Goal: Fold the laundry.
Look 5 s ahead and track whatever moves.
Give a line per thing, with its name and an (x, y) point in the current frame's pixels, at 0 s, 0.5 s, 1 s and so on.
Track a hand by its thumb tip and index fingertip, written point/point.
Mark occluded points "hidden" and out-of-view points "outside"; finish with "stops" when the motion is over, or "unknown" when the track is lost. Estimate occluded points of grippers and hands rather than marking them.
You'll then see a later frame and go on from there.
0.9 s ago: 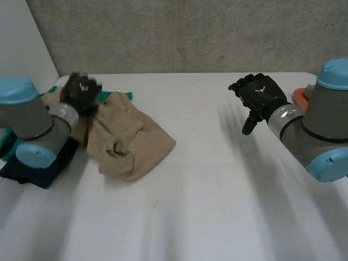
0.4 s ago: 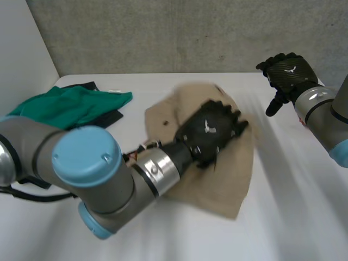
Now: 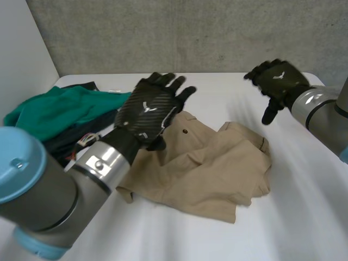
khaki shorts: (198, 167) (201, 164) (176, 145) (173, 144) (174, 144) (174, 107) (174, 60) (188, 117) (193, 132) (193, 135) (183, 144)
left robot hand: (162, 146)/(195, 89) (146, 188)/(155, 167) (130, 113)/(138, 83) (174, 147)/(194, 104) (193, 164)/(211, 137) outside outside (107, 47)/(98, 0) (144, 179)/(155, 148) (139, 154)/(147, 133) (128, 124)/(132, 109)
right robot hand: (265, 122)/(245, 77) (253, 154)/(234, 139) (215, 175)/(196, 136) (250, 182)/(227, 138) (244, 181)/(224, 138) outside outside (246, 61)/(249, 13) (272, 169)/(243, 135) (264, 155)/(247, 134) (257, 144)/(245, 126)

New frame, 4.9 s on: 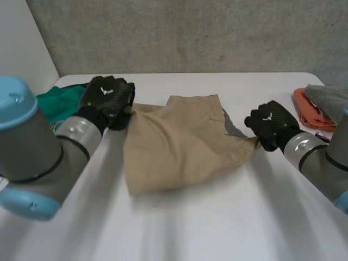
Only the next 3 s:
khaki shorts: (185, 142) (177, 148) (173, 151) (173, 152) (177, 159) (181, 169) (185, 180)
left robot hand: (129, 113)/(132, 101) (125, 169)/(133, 144) (130, 200)/(141, 173) (126, 206)/(139, 182) (117, 212)/(131, 189) (113, 222)/(127, 199) (109, 231)/(123, 208)
right robot hand: (261, 142)/(249, 125) (242, 151)/(232, 132) (235, 156)/(224, 137) (244, 166)/(233, 150) (254, 183)/(242, 169) (260, 203)/(247, 189) (265, 222)/(253, 208)

